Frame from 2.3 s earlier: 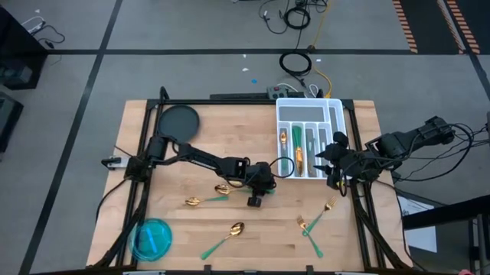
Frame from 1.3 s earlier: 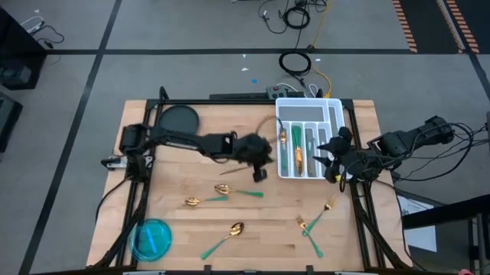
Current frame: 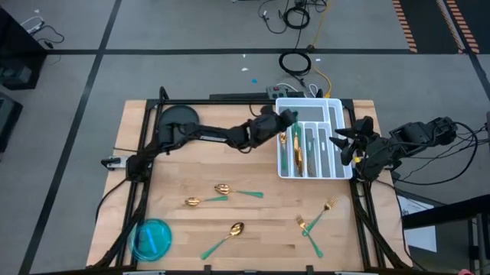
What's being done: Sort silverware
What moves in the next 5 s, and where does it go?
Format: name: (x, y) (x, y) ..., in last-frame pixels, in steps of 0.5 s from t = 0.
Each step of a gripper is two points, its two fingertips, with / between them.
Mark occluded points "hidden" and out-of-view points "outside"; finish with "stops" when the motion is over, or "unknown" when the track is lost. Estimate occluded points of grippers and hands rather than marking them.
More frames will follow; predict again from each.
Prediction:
gold knife with green handle: (296, 139) (297, 144) (297, 147) (297, 147) (298, 147) (299, 146) (299, 146) (300, 145) (300, 146) stops
robot's left gripper: (297, 112)/(297, 112) (298, 122)/(299, 122) (297, 125)/(297, 125) (297, 123)/(297, 123) (301, 125)/(302, 125) (304, 125)/(305, 125) (304, 124)/(305, 124) (303, 124)/(304, 124) (303, 126)/(304, 126) (298, 129)/(299, 129) (299, 131)/(302, 131)

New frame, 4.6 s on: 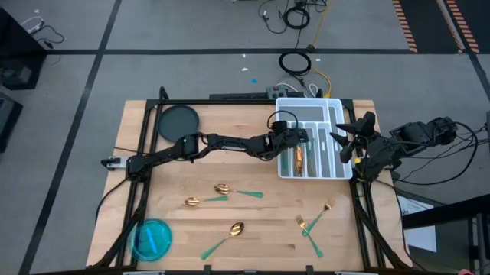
gold spoon with green handle: (237, 191) (237, 191) (237, 191) (237, 191) (237, 191) (237, 191) (238, 191) (238, 191) (239, 192) (245, 194) (254, 191)
robot's left gripper: (298, 129)/(299, 129) (299, 132)/(303, 132) (300, 131)/(306, 132) (287, 122)/(291, 128) (247, 158)/(245, 167) (210, 169)/(216, 175) (206, 182)/(212, 183) (206, 183)/(216, 182) (216, 190)/(225, 189) (220, 194)/(221, 194) (232, 186)/(232, 186)
robot's right gripper: (330, 133)/(335, 126) (330, 133)/(335, 126) (330, 133)/(335, 126) (330, 133)/(335, 126) (329, 135)/(334, 128) (323, 139)/(328, 131) stops

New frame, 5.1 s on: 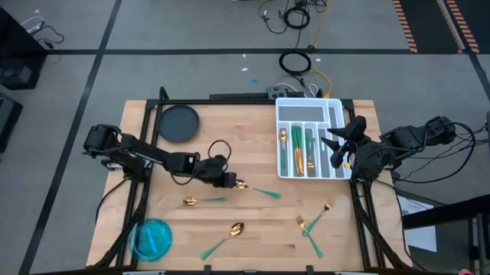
gold spoon with green handle: (256, 189) (263, 179) (266, 141) (279, 145) (279, 134) (276, 137) (287, 147) (286, 151) (285, 141) stops
robot's left gripper: (236, 185)/(236, 185) (244, 166)/(244, 166) (249, 126)/(250, 126) (266, 126)/(266, 126) (268, 116)/(268, 116) (269, 119)/(269, 119) (281, 126)/(281, 126) (279, 133)/(279, 133) (277, 121)/(276, 121) (277, 125)/(277, 125) (277, 124)/(277, 125)

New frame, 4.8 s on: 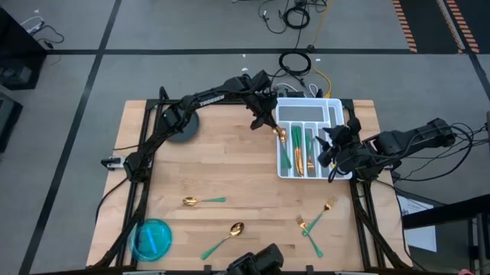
gold spoon with green handle: (283, 147) (287, 140) (286, 150) (282, 152) (280, 156) (280, 159) (283, 156) (285, 150) (284, 142) (287, 138) (290, 139)
robot's left gripper: (275, 126)/(275, 126) (282, 119)/(282, 119) (270, 131)/(270, 131) (269, 123)/(269, 123) (273, 138)/(273, 138) (272, 137)/(272, 137) (275, 136)/(275, 136) (274, 124)/(273, 131) (264, 95)/(262, 104) (257, 142)/(248, 145) (263, 146)/(254, 149)
robot's right gripper: (316, 136)/(323, 129) (315, 137)/(322, 130) (315, 137)/(321, 129) (315, 135)/(321, 128) (290, 127)/(296, 122) (275, 141)/(278, 134) (275, 137)/(275, 136) (275, 133)/(275, 133) (276, 119)/(276, 119) (287, 121)/(287, 121) (290, 122)/(290, 122)

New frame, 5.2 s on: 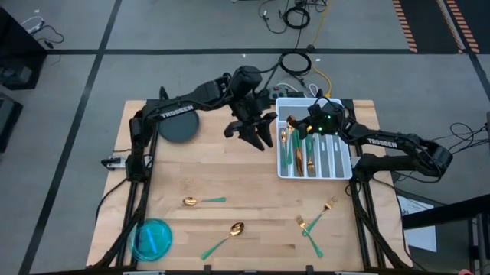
gold spoon with green handle: (290, 139) (289, 143) (289, 142) (285, 144) (283, 147) stops
gold spoon with green handle: (203, 200) (203, 200) (203, 200) (203, 200) (203, 200) (203, 200) (203, 200) (203, 200) (203, 200) (204, 199) (210, 190)
robot's left gripper: (270, 148)/(262, 151) (298, 122)/(292, 127) (203, 85)/(204, 86) (201, 127)/(201, 127) (203, 125)/(203, 125) (203, 125)/(204, 125) (208, 134)/(209, 134) (208, 174)/(210, 177) (201, 196)/(202, 202) (199, 198)/(200, 203) (201, 197)/(201, 198)
robot's right gripper: (289, 122)/(289, 122) (288, 126)/(288, 126) (287, 125)/(287, 125) (283, 126)/(283, 126) (281, 127)/(281, 127) (282, 132)/(284, 130) (285, 126)/(287, 123) (295, 126)/(297, 122) (300, 124)/(303, 120) stops

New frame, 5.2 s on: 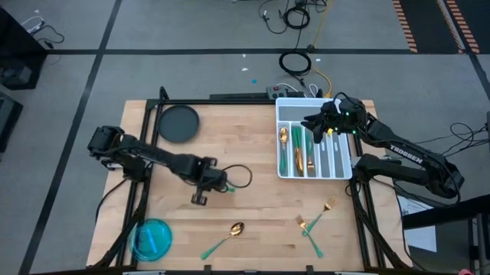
gold spoon with green handle: (214, 185) (243, 143) (272, 139) (281, 145) (284, 148) (284, 149) stops
robot's left gripper: (211, 185)/(211, 185) (241, 139)/(241, 140) (270, 133)/(270, 133) (279, 141)/(279, 141) (284, 144)/(284, 144) (286, 146)/(285, 146) (284, 149)/(284, 149) (286, 149)/(284, 149) (288, 137)/(286, 138) (272, 103)/(272, 107) (216, 103)/(214, 109)
robot's right gripper: (300, 122)/(303, 118) (302, 134)/(304, 130) (301, 135)/(303, 131) (303, 132)/(305, 128) (303, 132)/(305, 128) (303, 132)/(304, 128) (302, 130)/(304, 125) (302, 130)/(304, 126) (303, 130)/(305, 125) (310, 145)/(311, 140) (303, 175)/(304, 171)

